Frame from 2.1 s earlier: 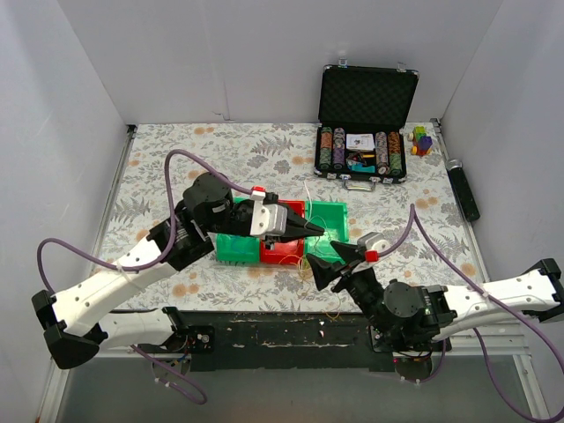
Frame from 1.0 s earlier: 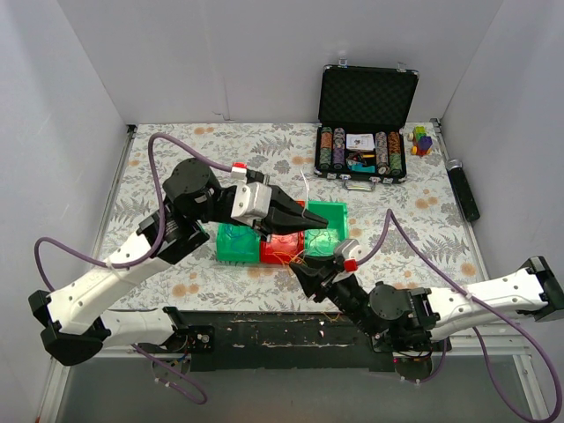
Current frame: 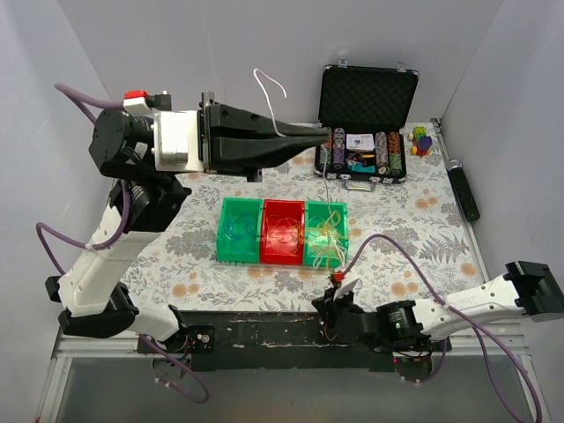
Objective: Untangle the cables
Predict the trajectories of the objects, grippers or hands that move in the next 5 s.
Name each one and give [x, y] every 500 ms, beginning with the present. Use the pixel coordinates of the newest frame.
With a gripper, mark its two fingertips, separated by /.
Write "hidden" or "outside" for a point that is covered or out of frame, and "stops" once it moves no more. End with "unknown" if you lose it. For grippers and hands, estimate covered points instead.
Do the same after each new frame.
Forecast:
white cable: [308, 167] [280, 132] [298, 184] [299, 204] [297, 205] [296, 197] [294, 186] [262, 165] [258, 172] [308, 183] [311, 197]
yellow cable: [329, 247] [318, 223] [310, 237] [306, 258] [303, 260] [307, 262] [312, 267] [309, 278] [282, 320] [274, 335] [274, 335]
robot's left gripper: [328, 131]/[329, 136] [298, 68]/[301, 74] [327, 160]/[328, 164] [320, 170]/[321, 174] [322, 173]/[323, 177] [322, 172]/[322, 176] [314, 153]/[315, 157] [275, 89]/[279, 93] [279, 101]/[283, 105] [314, 131]/[316, 134] [341, 150]/[343, 152]
robot's right gripper: [313, 300]/[313, 300] [325, 308]/[327, 307] [305, 280]/[329, 267] [305, 263]/[331, 246] [291, 265]/[313, 247] [296, 260]/[296, 260] [313, 285]/[313, 285] [333, 304]/[333, 304] [320, 296]/[328, 292] [330, 279]/[338, 277] [355, 277]/[364, 277]

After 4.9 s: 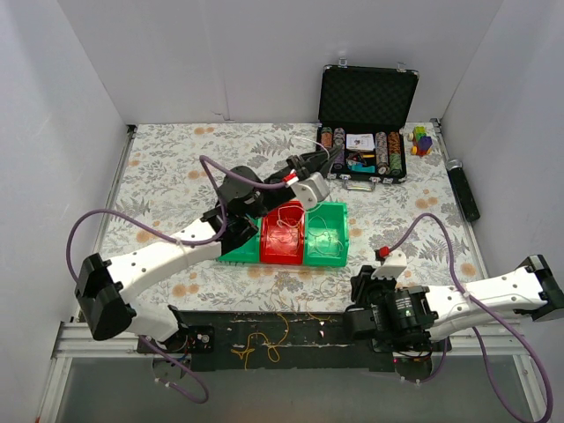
white cable: [309, 196] [322, 203] [324, 222] [325, 233] [326, 234] [326, 234] [326, 234] [326, 234] hidden [326, 234] [326, 234]
yellow cable: [274, 335] [274, 335] [274, 335] [274, 335] [274, 335] [274, 335] [274, 319] [274, 298] [275, 279] [278, 265] [289, 256]
robot's left gripper: [340, 147]/[342, 149] [338, 162]/[339, 165] [339, 173]/[343, 184] [332, 174]/[340, 207] [289, 206]/[295, 246] [286, 219]/[290, 257] [277, 238]/[281, 275] [267, 236]/[275, 274] [269, 250]/[275, 286] [278, 267]/[278, 269] [262, 282]/[262, 284]
robot's right gripper: [353, 278]/[362, 278] [357, 270]/[365, 271] [358, 267]/[367, 268] [328, 276]/[347, 273] [315, 300]/[335, 293] [314, 293]/[326, 289] [301, 273]/[301, 273] [286, 220]/[286, 220] [281, 190]/[281, 190] [279, 185]/[279, 185] [318, 143]/[318, 143]

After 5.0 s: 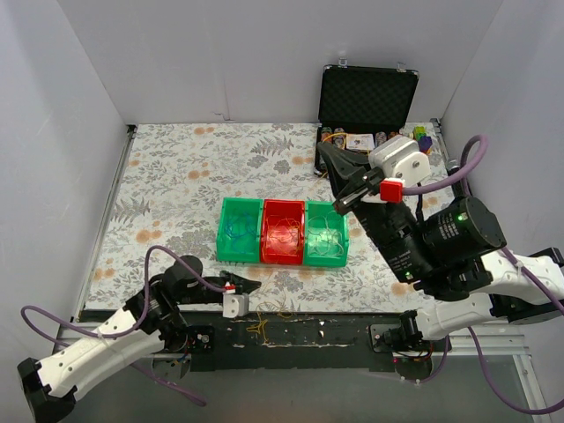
yellow cable: [290, 256] [315, 224] [268, 241] [258, 233] [256, 245] [257, 243] [262, 244] [258, 245] [255, 248] [257, 248] [265, 238]
robot's left gripper: [261, 283]/[261, 285] [257, 284]/[257, 286] [255, 242]/[255, 244] [241, 242]/[242, 244] [235, 241]/[236, 243] [234, 236]/[235, 239] [234, 235]/[235, 238] [234, 234]/[234, 236] [234, 233]/[234, 236] [235, 233]/[235, 236] [244, 224]/[245, 227]
robot's right gripper: [321, 141]/[321, 141] [344, 123]/[344, 123] [284, 156]/[284, 156] [268, 160]/[268, 160] [267, 163]/[267, 163] [278, 174]/[278, 174] [293, 165]/[293, 165] [270, 189]/[270, 189] [264, 216]/[264, 216] [267, 232]/[271, 231] [262, 211]/[281, 204]

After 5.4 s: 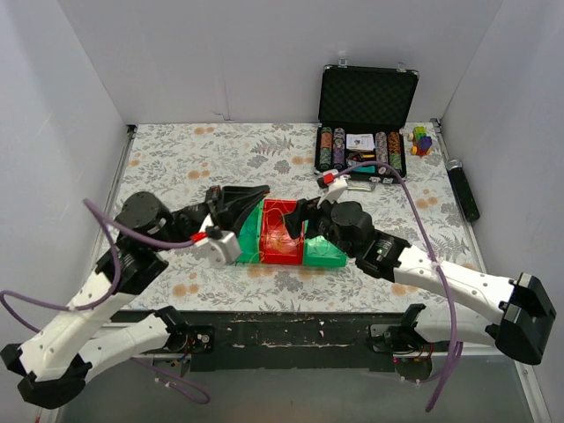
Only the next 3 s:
yellow cable: [271, 229] [280, 233] stops
robot's left gripper: [270, 186]/[271, 189] [291, 191]/[291, 193] [288, 207]/[288, 209] [291, 210]/[289, 221] [295, 199]/[290, 233] [262, 160]/[275, 188] [208, 168]/[235, 169]
robot's right gripper: [282, 215]/[302, 208] [318, 216]/[340, 213] [339, 219]/[362, 219] [339, 226]/[363, 226] [339, 226]/[365, 226] [336, 230]/[364, 227] [339, 230]/[369, 228]

